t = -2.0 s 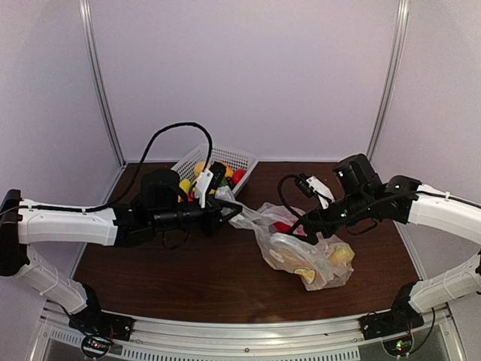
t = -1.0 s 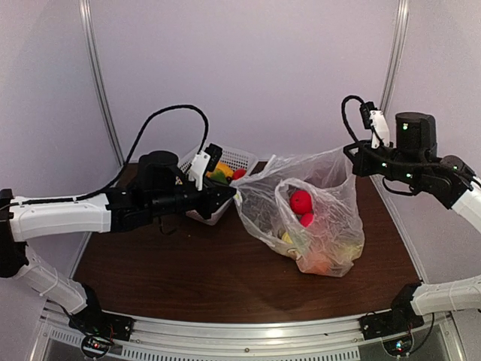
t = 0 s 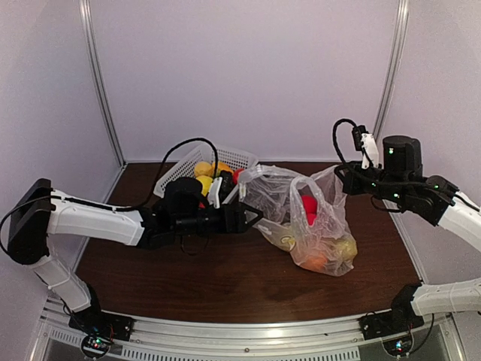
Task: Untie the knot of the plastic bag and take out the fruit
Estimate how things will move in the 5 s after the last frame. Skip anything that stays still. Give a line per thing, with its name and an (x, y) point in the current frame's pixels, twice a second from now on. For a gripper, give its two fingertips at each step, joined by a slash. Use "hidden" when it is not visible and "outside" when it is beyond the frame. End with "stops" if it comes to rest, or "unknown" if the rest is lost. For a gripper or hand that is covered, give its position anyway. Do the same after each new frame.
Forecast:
translucent plastic bag: (304, 219) (304, 218) (316, 196) (301, 202) (297, 202) (293, 202) (293, 202) (292, 205) (288, 203) (286, 202) (285, 202)
pale yellow pear: (285, 238) (285, 238) (282, 233) (269, 234) (269, 233) (269, 232) (269, 232) (269, 233) (272, 233) (271, 232) (270, 230)
large red apple: (310, 220) (309, 220) (305, 216) (293, 218) (292, 219) (290, 219) (290, 219) (291, 220) (292, 216) (288, 216) (284, 218)
robot's left gripper: (242, 215)/(262, 214) (254, 216)/(256, 216) (246, 204)/(246, 204) (238, 213)/(246, 213) (220, 184)/(242, 187) (239, 169)/(259, 170) (238, 174)/(256, 173) (253, 179)/(255, 178) (248, 173)/(248, 173) (234, 169)/(234, 169) (237, 172)/(237, 172)
robot's right gripper: (336, 170)/(336, 170) (342, 167)/(342, 167) (362, 120)/(362, 120) (334, 142)/(344, 142) (324, 141)/(347, 137) (287, 157)/(310, 148) (271, 160)/(294, 149) (269, 168)/(282, 162) (298, 192)/(299, 192) (330, 236)/(330, 236) (319, 205)/(337, 199)

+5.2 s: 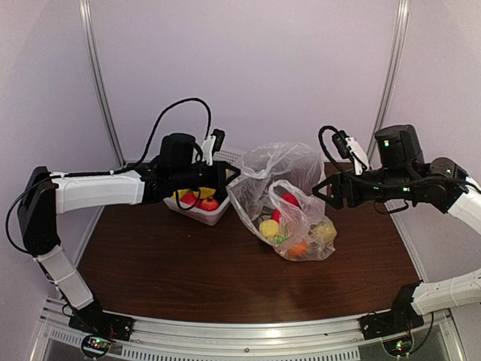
translucent plastic bag: (284, 202) (284, 204) (284, 209) (282, 221) (280, 223) (279, 222) stops
pale yellow pear: (269, 229) (270, 229) (271, 231) (274, 236) (272, 239) (270, 238) (271, 238) (272, 240) (272, 240) (273, 240) hidden
large red apple: (283, 218) (283, 217) (285, 218) (287, 225) (288, 228) hidden (289, 229) stops
robot's left gripper: (239, 172)/(239, 172) (241, 175)/(241, 175) (241, 175)/(241, 175) (235, 175)/(235, 175) (226, 178)/(242, 183) (188, 172)/(212, 177) (151, 172)/(176, 178) (145, 170)/(171, 178) (145, 172)/(171, 180) stops
robot's right gripper: (313, 191)/(331, 185) (266, 166)/(287, 158) (278, 240)/(296, 232) (297, 278)/(320, 268) (281, 241)/(309, 232) (274, 227)/(296, 218) (266, 205)/(290, 197) (263, 217)/(279, 211) (257, 229)/(276, 222) (254, 239)/(276, 231) (258, 240)/(276, 234)

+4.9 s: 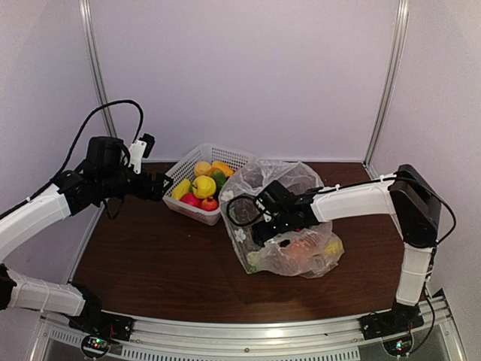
pale yellow pear: hidden (269, 235) (273, 221) (263, 190) (256, 177) (254, 177) (254, 177) (254, 176) (254, 174) (253, 175) (207, 154)
robot's left gripper: (147, 174)/(172, 182) (148, 174)/(173, 183) (153, 175)/(176, 185) (190, 162)/(205, 183) (231, 171)/(243, 200) (246, 172)/(258, 200) (249, 171)/(261, 196) (249, 171)/(262, 194) (251, 172)/(261, 192) (248, 174)/(259, 193) (207, 157)/(221, 166)
robot's right gripper: (256, 239)/(274, 232) (256, 230)/(273, 223) (261, 215)/(275, 207) (253, 170)/(268, 164) (242, 166)/(254, 164) (242, 166)/(254, 164) (242, 166)/(254, 164) (241, 166)/(254, 164) (242, 165)/(255, 163) (248, 167)/(269, 162) (279, 146)/(305, 144)

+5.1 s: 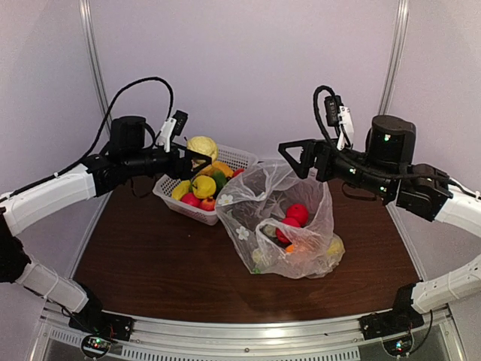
pale yellow pear: (201, 151) (171, 170) (172, 181) (173, 190) (172, 189) (171, 189) (171, 189) (171, 189) (171, 189) hidden hidden
robot's left gripper: (196, 154)/(211, 161) (162, 175)/(179, 176) (162, 188)/(179, 189) (160, 187)/(181, 189) (150, 175)/(173, 178) (186, 162)/(207, 176) (217, 181)/(232, 196) (232, 183)/(236, 186) (233, 194)/(233, 194) stops
robot's right gripper: (280, 147)/(307, 145) (286, 156)/(314, 153) (288, 162)/(316, 159) (288, 163)/(316, 160) (290, 164)/(318, 160) (288, 179)/(316, 173) (272, 196)/(298, 188) (257, 199)/(285, 191) (281, 247)/(308, 238) (293, 253)/(320, 245) (277, 233)/(304, 225)

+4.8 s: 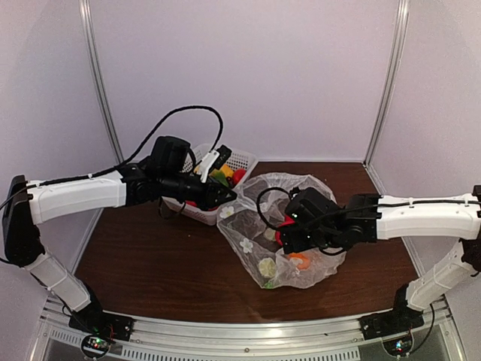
large red apple: (287, 234) hidden hidden hidden (277, 217) (273, 211) (262, 196) (244, 189) (230, 202) (229, 202) (221, 187)
robot's left gripper: (235, 196)/(235, 196) (234, 195)/(234, 195) (234, 195)/(234, 195) (234, 195)/(234, 195) (233, 194)/(233, 194) (232, 194)/(232, 194) (204, 168)/(222, 182) (209, 166)/(220, 202) (221, 178)/(227, 217) (227, 189)/(230, 220) (227, 192)/(230, 219)
robot's right gripper: (281, 238)/(309, 230) (275, 231)/(302, 223) (272, 236)/(296, 229) (270, 231)/(292, 225) (266, 219)/(287, 213) (265, 216)/(280, 208) (263, 186)/(276, 180) (234, 192)/(245, 185) (226, 204)/(236, 197) stops

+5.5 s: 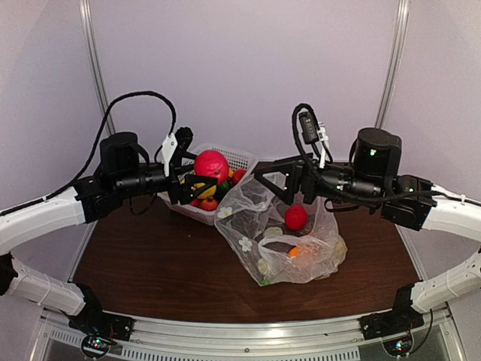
large red apple: (211, 168) (178, 157) (184, 163) (183, 167) (187, 172) (191, 171) stops
robot's left gripper: (205, 161)/(215, 179) (170, 158)/(185, 162) (176, 164)/(191, 169) (174, 167)/(189, 172) (173, 166)/(191, 172) (167, 147)/(186, 154) (218, 160)/(228, 175) (238, 183)/(247, 194) (246, 198)/(246, 198) (247, 204)/(247, 205) (241, 201)/(241, 201)
robot's right gripper: (255, 173)/(274, 165) (264, 178)/(286, 171) (267, 183)/(289, 175) (269, 185)/(290, 178) (268, 188)/(290, 181) (275, 190)/(297, 182) (296, 192)/(323, 185) (313, 202)/(342, 198) (316, 202)/(316, 202) (295, 179)/(308, 177) (290, 175)/(308, 171)

